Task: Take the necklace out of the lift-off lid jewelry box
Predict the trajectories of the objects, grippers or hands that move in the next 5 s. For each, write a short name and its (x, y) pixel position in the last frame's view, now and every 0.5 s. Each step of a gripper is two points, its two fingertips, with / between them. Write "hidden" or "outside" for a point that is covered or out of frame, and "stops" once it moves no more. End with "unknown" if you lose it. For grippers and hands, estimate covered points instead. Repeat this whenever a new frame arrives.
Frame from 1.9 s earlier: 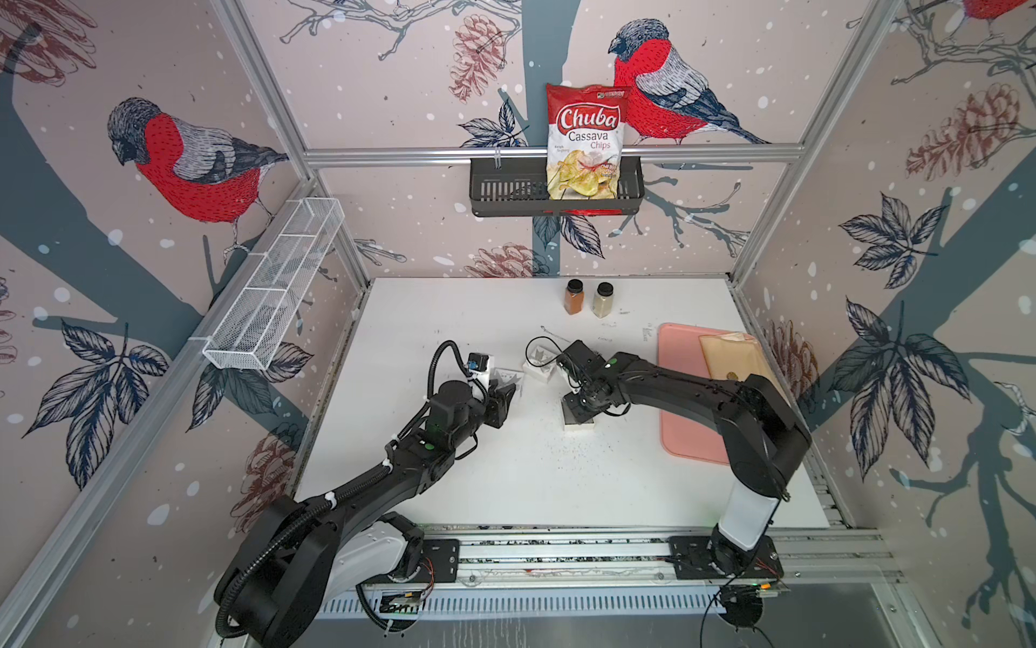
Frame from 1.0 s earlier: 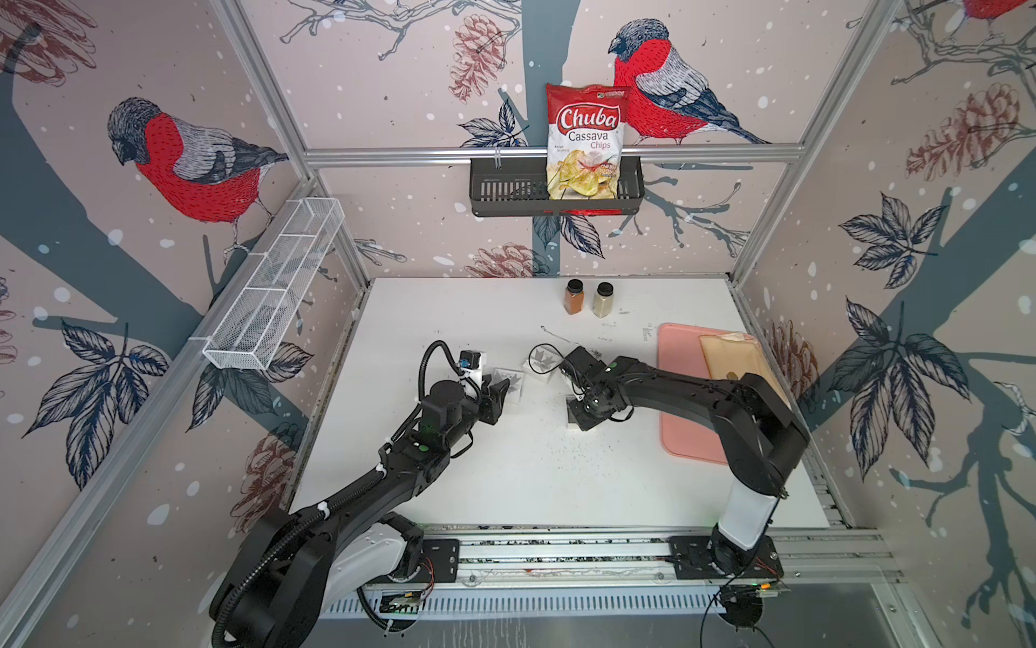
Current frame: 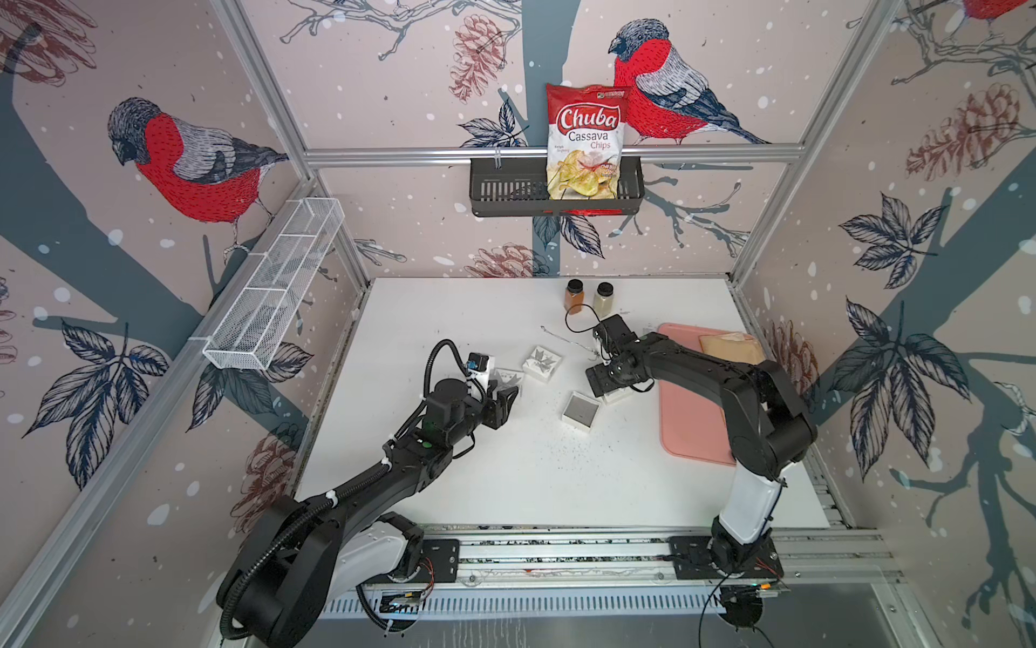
white box lid with silver bow: (614, 390) (614, 390) (614, 390) (618, 390) (622, 389) (623, 391) (614, 395) (597, 401) (585, 406) stops
robot's left gripper: (497, 382)/(517, 389) (506, 387)/(525, 395) (524, 396)/(540, 406) (540, 396)/(554, 405) (550, 401)/(559, 407) (559, 413)/(568, 419) (560, 415)/(569, 422) (558, 414)/(568, 421) (520, 393)/(535, 400) (512, 401)/(527, 407) (515, 403)/(530, 410)
robot's right gripper: (594, 386)/(625, 375) (596, 389)/(625, 380) (598, 392)/(624, 383) (602, 388)/(628, 381) (607, 388)/(633, 382) (608, 393)/(634, 387) (599, 397)/(624, 390) (580, 401)/(603, 391) (573, 412)/(595, 397) stops

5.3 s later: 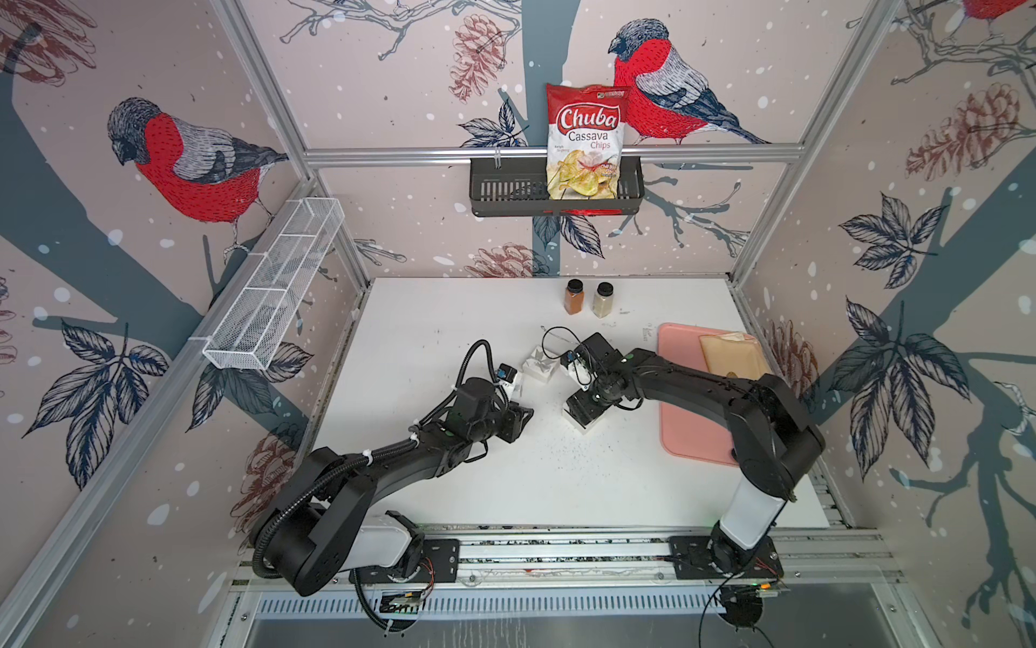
robot's left gripper: (518, 406)/(532, 413) (536, 423)/(547, 431) (554, 424)/(564, 431) (558, 426)/(566, 431) (558, 426)/(565, 431) (555, 405)/(565, 410) (557, 393)/(569, 400) (563, 400)/(575, 406) (567, 404)/(578, 410) stops
robot's right gripper: (573, 415)/(594, 397) (571, 417)/(592, 400) (574, 416)/(597, 399) (580, 411)/(598, 398) (581, 410)/(597, 399) (593, 407)/(608, 401) (596, 416)/(610, 418) (596, 411)/(606, 417) stops

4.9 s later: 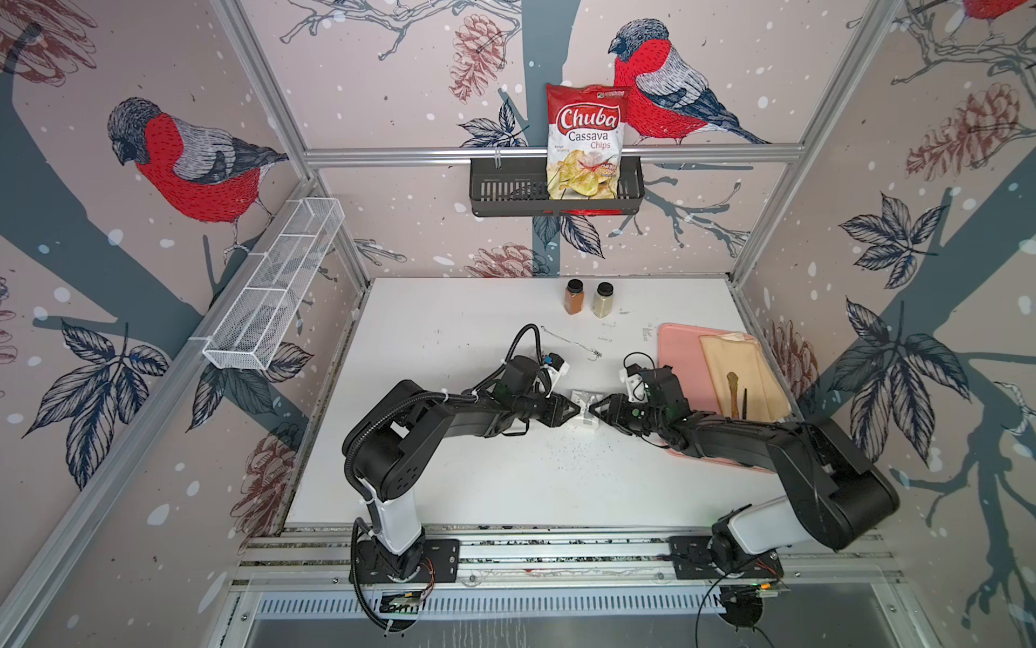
white jewelry box base with grey pad: (583, 410) (583, 410) (583, 410) (583, 410) (583, 410) (584, 410) (600, 406) (615, 397) stops
white box lid with silver bow: (583, 407) (583, 407) (583, 407) (583, 407) (583, 407) (584, 407) (600, 403) (615, 394) stops
robot's left gripper: (570, 405)/(580, 411) (569, 407)/(578, 411) (562, 387)/(573, 392) (512, 368)/(526, 373) (502, 373)/(517, 377) (498, 370)/(513, 374) (496, 371)/(511, 375) (496, 372)/(511, 375) (478, 372)/(501, 375) (464, 374)/(494, 375) (465, 375)/(494, 376)
robot's right gripper: (589, 409)/(599, 415) (589, 408)/(598, 412) (593, 391)/(602, 392) (583, 396)/(594, 394) (581, 397)/(597, 392) (566, 404)/(596, 387) (580, 410)/(606, 397) (598, 396)/(631, 385) (550, 361)/(577, 340) (535, 369)/(555, 344) (535, 376)/(552, 353)

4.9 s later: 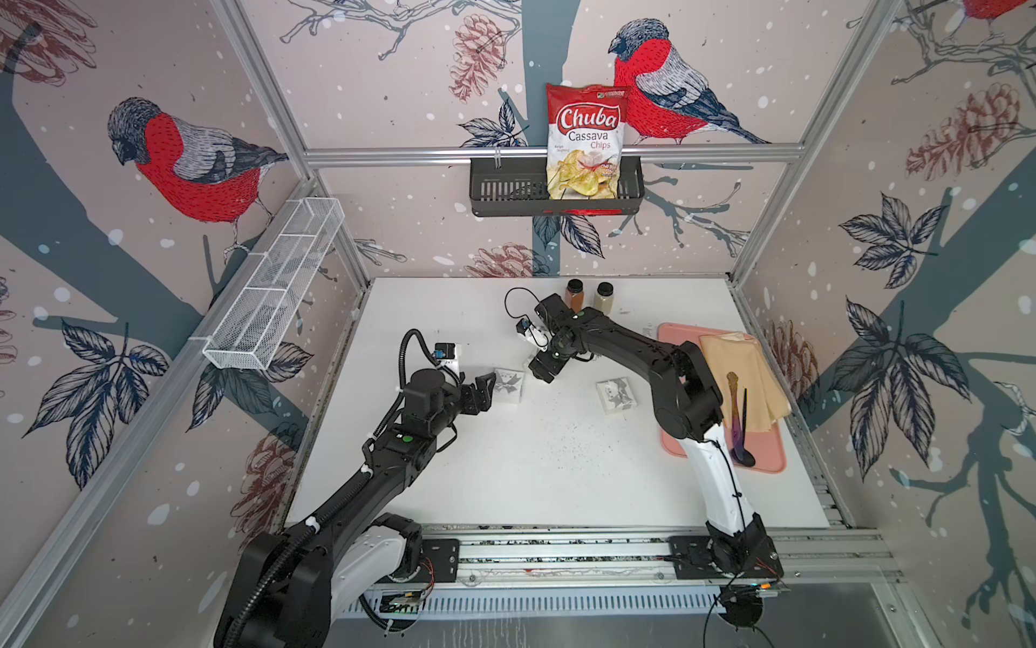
white box lid with silver bow: (542, 361) (542, 361) (550, 355) (557, 342) (561, 346) (563, 350) (563, 353) (566, 354) (578, 352) (578, 389) (573, 402)
white jewelry box base: (542, 364) (542, 364) (549, 360) (555, 347) (559, 351) (560, 355) (560, 356) (561, 358) (556, 358) stops
robot's left gripper: (464, 374)/(494, 376) (465, 375)/(494, 377) (483, 376)/(510, 380) (510, 355)/(529, 370) (540, 344)/(551, 376) (549, 340)/(558, 368) (554, 344)/(560, 369) (554, 347)/(559, 371) (549, 347)/(556, 372) stops
robot's right gripper: (535, 376)/(553, 352) (536, 372)/(552, 353) (546, 366)/(561, 352) (556, 349)/(562, 335) (564, 355)/(563, 338) (566, 363)/(562, 344) (565, 366)/(560, 346) (571, 367)/(565, 346) (580, 361)/(580, 341) (561, 392)/(576, 383) (564, 400)/(586, 392)

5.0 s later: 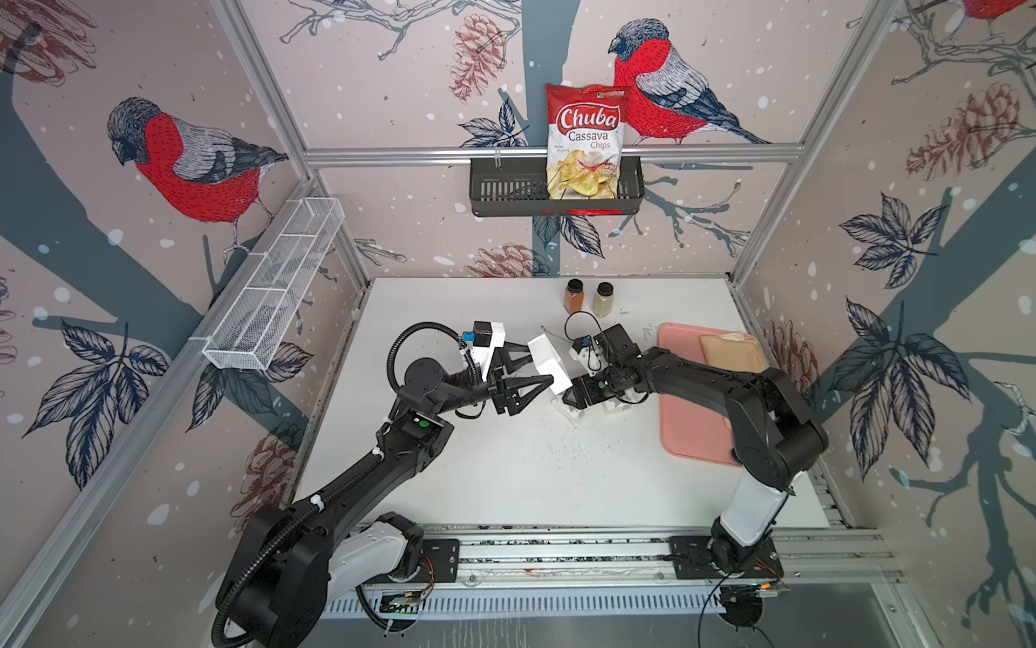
white jewelry box base: (550, 363) (552, 370) (554, 377) (554, 387) (554, 387) (557, 384) (537, 400) (542, 421) (546, 441) stops
grey foam necklace insert: hidden hidden hidden hidden hidden hidden (541, 397) (544, 418) (547, 440) stops
robot's left gripper: (542, 351)/(551, 378) (543, 354)/(552, 380) (548, 362)/(552, 392) (551, 370)/(551, 404) (552, 370)/(552, 404) (551, 368)/(553, 405) (497, 331)/(520, 354) (470, 337)/(498, 344) (465, 345)/(493, 350) stops
robot's right gripper: (564, 400)/(586, 392) (576, 373)/(587, 364) (580, 367)/(581, 355) (569, 379)/(566, 367) (560, 379)/(559, 371) (562, 374)/(562, 374) (550, 394)/(550, 393) (561, 437)/(562, 436) (556, 437)/(564, 426) (547, 452)/(555, 440) (547, 452)/(553, 443)

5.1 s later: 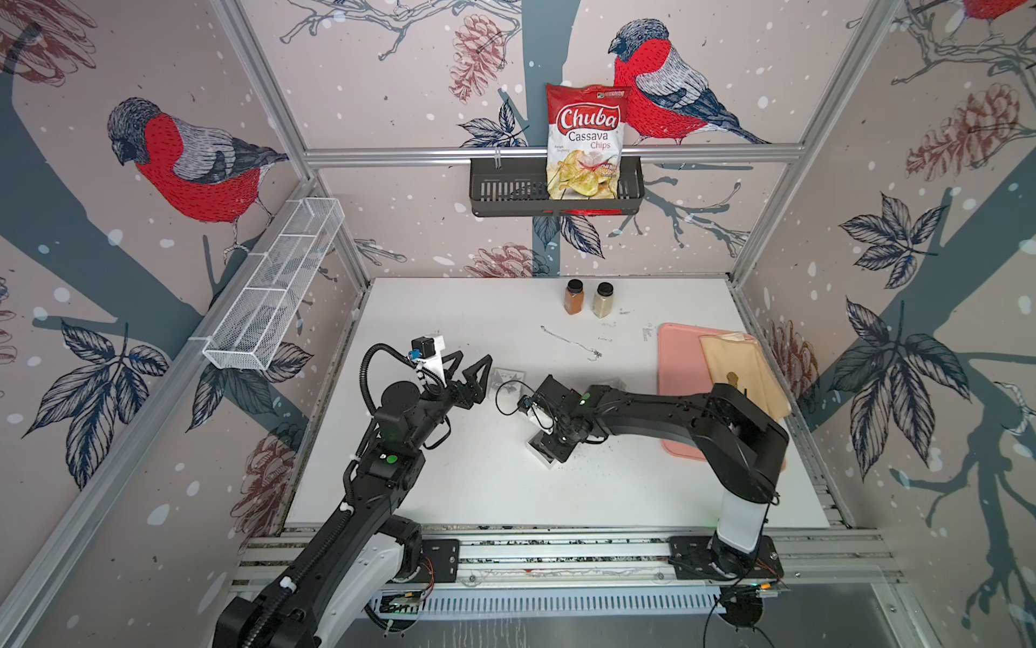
grey foam necklace insert: (547, 446) (548, 418) (549, 391) (548, 373) (547, 358) (547, 356) (551, 356) stops
robot's left gripper: (462, 353)/(489, 357) (474, 362)/(498, 368) (496, 360)/(515, 369) (525, 367)/(540, 380) (533, 369)/(545, 380) (540, 366)/(546, 372) stops
robot's right gripper: (550, 448)/(553, 443) (551, 426)/(552, 425) (550, 396)/(551, 394) (549, 372)/(550, 371) (546, 361)/(548, 360) (545, 360)/(547, 359) (549, 362)/(551, 360) (552, 362)/(555, 360) (554, 364)/(560, 359) (565, 363)/(571, 357) (567, 367)/(578, 353)

